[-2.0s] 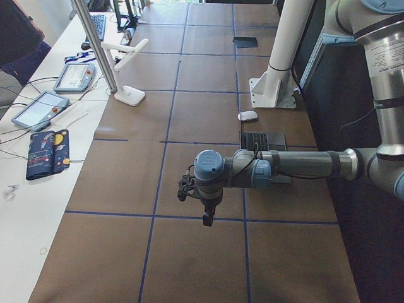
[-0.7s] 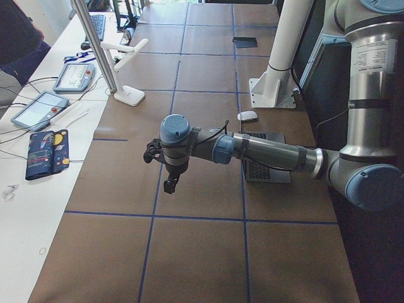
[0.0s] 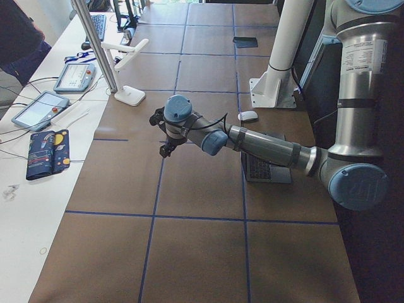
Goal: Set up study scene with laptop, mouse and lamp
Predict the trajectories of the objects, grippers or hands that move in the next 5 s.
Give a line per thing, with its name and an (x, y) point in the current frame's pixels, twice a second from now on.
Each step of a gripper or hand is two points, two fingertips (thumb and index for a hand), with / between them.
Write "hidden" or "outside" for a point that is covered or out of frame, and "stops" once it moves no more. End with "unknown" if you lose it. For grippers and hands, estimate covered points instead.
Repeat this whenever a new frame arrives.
green-handled reaching stick: hidden hidden (8, 8) (20, 12) (36, 19) (41, 22) (45, 23) (46, 20) (47, 17) (48, 17) (50, 19)
left gripper: (162, 157)/(168, 155) (195, 139)/(201, 138) (227, 121)/(233, 121) (243, 116)/(249, 116) (244, 117)/(250, 117) (231, 116)/(237, 116) (221, 117)/(228, 116) (223, 122)/(229, 122) (225, 127)/(231, 127) (231, 130)/(236, 130) (235, 129)/(238, 129)
hand on the left: outside outside (6, 3)/(10, 8) (15, 14)/(20, 18) (25, 29)/(31, 33) (26, 41)/(32, 45) (26, 52)/(32, 56) (26, 58)/(31, 63) (25, 64)/(31, 70) (23, 68)/(29, 74) (22, 69)/(27, 75)
hand on the right: outside outside (44, 1)/(50, 1) (44, 5)/(50, 5) (43, 11)/(49, 12) (41, 16)/(47, 19) (40, 19)/(46, 25) outside outside outside (37, 1)/(42, 2)

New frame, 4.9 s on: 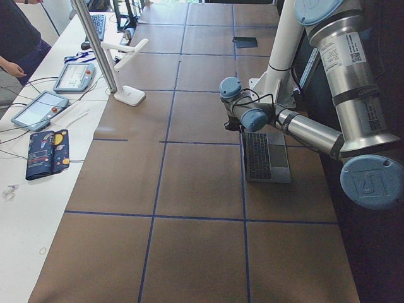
grey laptop: (264, 155) (245, 149) (226, 143) (206, 137) (186, 124) (171, 113) (170, 111) (169, 110) stops
left gripper: (239, 131)/(242, 131) (221, 123)/(225, 123) (204, 114)/(207, 114) (187, 105)/(190, 105) (166, 95)/(169, 95) (150, 87)/(153, 87) (149, 85)/(152, 85) (148, 86)/(151, 85) (146, 91)/(151, 91) (145, 113)/(152, 113) (145, 146)/(153, 147)
hand on the left: (21, 69)/(27, 75) (22, 69)/(27, 75) (23, 69)/(28, 75) (24, 69)/(29, 75) (23, 69)/(28, 75) (23, 69)/(28, 75) (23, 69)/(27, 75) (25, 66)/(29, 73) (32, 58)/(35, 63) (36, 46)/(37, 52) (37, 33)/(37, 38)

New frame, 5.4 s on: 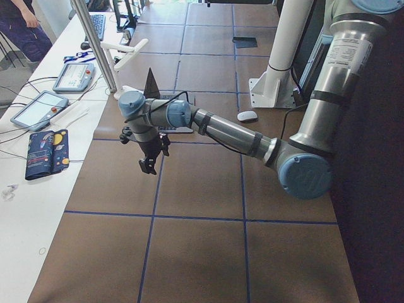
black mouse pad: (246, 42) (246, 42) (246, 42) (246, 42) (246, 42) (246, 42) (246, 42) (241, 46) (234, 51) (227, 56) (214, 64)
left gripper: (145, 172)/(154, 174) (149, 177)/(157, 178) (153, 182)/(160, 182) (157, 187)/(163, 186) (158, 187)/(164, 186) (159, 188)/(165, 187) stops
right gripper: (208, 7)/(209, 5) (216, 15)/(217, 13) (224, 23)/(225, 21) (232, 31)/(233, 29) (235, 37)/(236, 34) (237, 39)/(237, 36) (238, 39)/(238, 37) (234, 42)/(234, 40) (226, 46)/(227, 44) (219, 50)/(219, 49) (206, 57)/(207, 55)
hand on the left: (38, 22)/(36, 27) (34, 24)/(32, 29) (29, 27)/(28, 32) (25, 29)/(24, 34) (18, 36)/(19, 41) (18, 27)/(21, 31) (23, 8)/(28, 11) (24, 1)/(30, 3) (23, 0)/(30, 2) (22, 0)/(29, 2) outside

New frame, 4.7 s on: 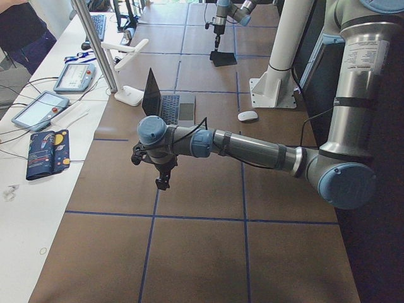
black mouse pad: (223, 59) (207, 67) (190, 76) (179, 82) hidden hidden hidden hidden (178, 83) stops
left gripper: (161, 190)/(167, 188) (161, 189)/(167, 187) (161, 188)/(167, 186) (163, 182)/(169, 180) (169, 164)/(174, 163) (174, 146)/(179, 146) (189, 135)/(193, 135) (209, 128)/(213, 127) (230, 122)/(232, 119) (244, 120)/(246, 116) (250, 120)/(252, 115)
right gripper: (215, 52)/(216, 51) (199, 60)/(199, 58) (182, 68)/(183, 66) (171, 71)/(171, 69) (171, 64)/(171, 61) (171, 57)/(171, 54) outside outside outside outside outside
hand on the left: (22, 0)/(28, 1) outside outside outside outside (25, 1)/(31, 4) (26, 1)/(32, 4) (28, 1)/(34, 3) stops

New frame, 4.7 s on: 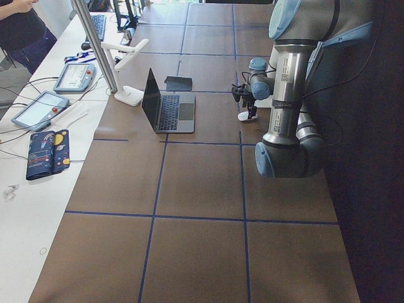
white computer mouse: (247, 116) (247, 116) (247, 116) (244, 113) (234, 101) (220, 92) (204, 86) (188, 80) (181, 79) (182, 82) (182, 84)
left gripper: (250, 120)/(252, 115) (250, 120)/(252, 115) (250, 120)/(251, 115) (246, 117)/(248, 112) (236, 106)/(238, 101) (222, 98)/(224, 93) (206, 91)/(207, 86) (190, 84)/(191, 80) (183, 83)/(184, 78) (184, 85)/(185, 80) (186, 89)/(187, 84)

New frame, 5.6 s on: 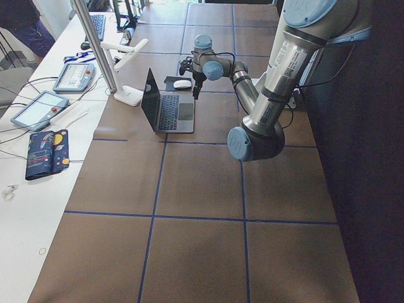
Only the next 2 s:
left gripper: (196, 99)/(196, 95) (195, 141)/(196, 137) (195, 182)/(196, 179) (194, 223)/(196, 220) (203, 232)/(204, 228)

